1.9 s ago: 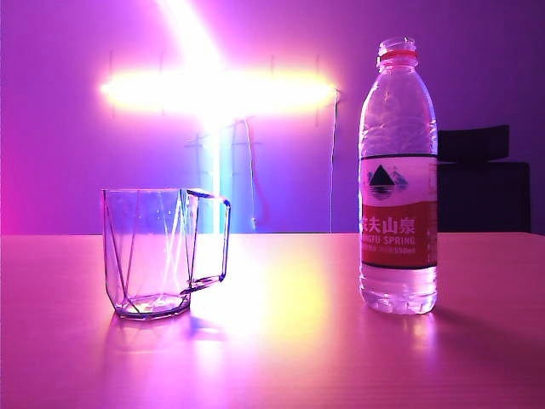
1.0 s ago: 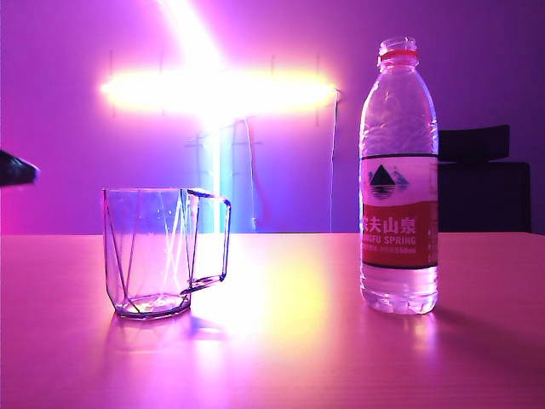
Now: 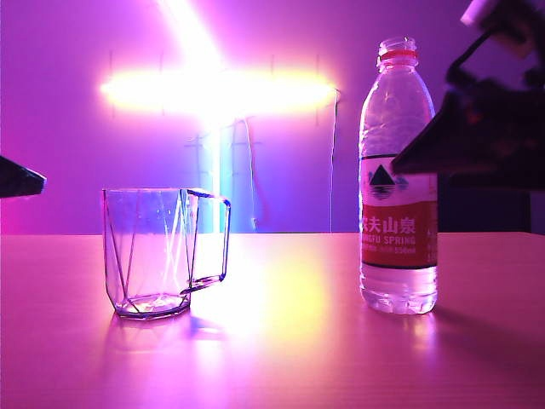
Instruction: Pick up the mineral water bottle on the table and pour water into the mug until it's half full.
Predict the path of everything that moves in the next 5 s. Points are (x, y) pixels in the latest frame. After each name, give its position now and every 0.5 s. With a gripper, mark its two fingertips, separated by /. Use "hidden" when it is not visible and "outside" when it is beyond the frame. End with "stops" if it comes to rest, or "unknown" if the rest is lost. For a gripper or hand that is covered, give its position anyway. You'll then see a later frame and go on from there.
clear water bottle with red label: (399, 178) (399, 178) (399, 178) (400, 178) (376, 145) (326, 128) (296, 152) (281, 165) (272, 158) (268, 157) (274, 159)
robot's left gripper: (43, 196)/(43, 196) (43, 196)/(43, 196) (43, 195)/(43, 195) (40, 157)/(40, 157) (15, 155)/(15, 155) (6, 149)/(6, 149) outside outside stops
robot's right gripper: (394, 170)/(451, 185) (365, 203)/(418, 215) (362, 206)/(408, 219) (367, 207)/(403, 217) (361, 172)/(386, 180) (304, 166)/(325, 162) (300, 190)/(315, 172) (293, 211)/(305, 187) (281, 189)/(290, 162) (285, 190)/(288, 160) (297, 186)/(296, 155)

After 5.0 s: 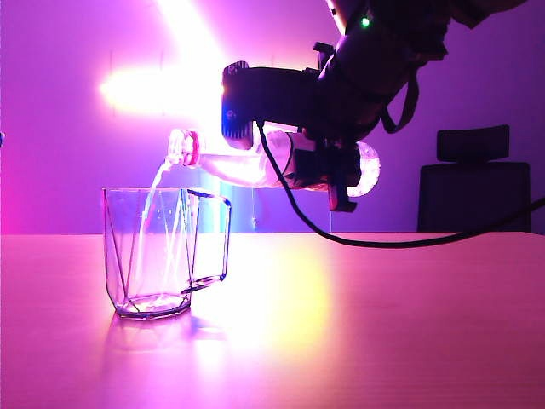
clear water bottle with red label: (275, 159) (278, 158) (284, 150) (287, 148) (289, 147) (276, 140) (277, 124) (307, 96) (374, 149) (369, 177) (369, 178)
robot's left gripper: (3, 150)/(3, 150) (3, 150)/(3, 150) (3, 150)/(3, 150) (3, 150)/(3, 150) (3, 150)/(3, 150) (3, 150)/(3, 150) (3, 150)/(3, 150) outside outside outside outside
robot's right gripper: (298, 186)/(296, 155) (303, 181)/(298, 149) (308, 171)/(304, 139) (311, 167)/(306, 135) (313, 166)/(308, 134) (301, 164)/(299, 132) (289, 153)/(301, 125) (286, 127)/(317, 123) (349, 178)/(381, 185) (341, 204)/(375, 213) (329, 209)/(391, 224)

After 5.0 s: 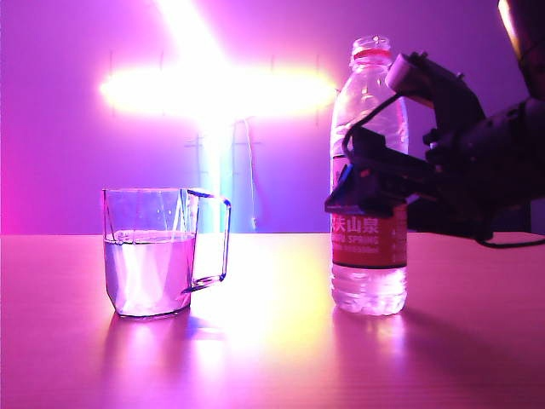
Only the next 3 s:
robot's right gripper: (329, 209)/(392, 224) (358, 162)/(425, 193) (438, 49)/(442, 52) (524, 37)/(525, 38) outside outside outside

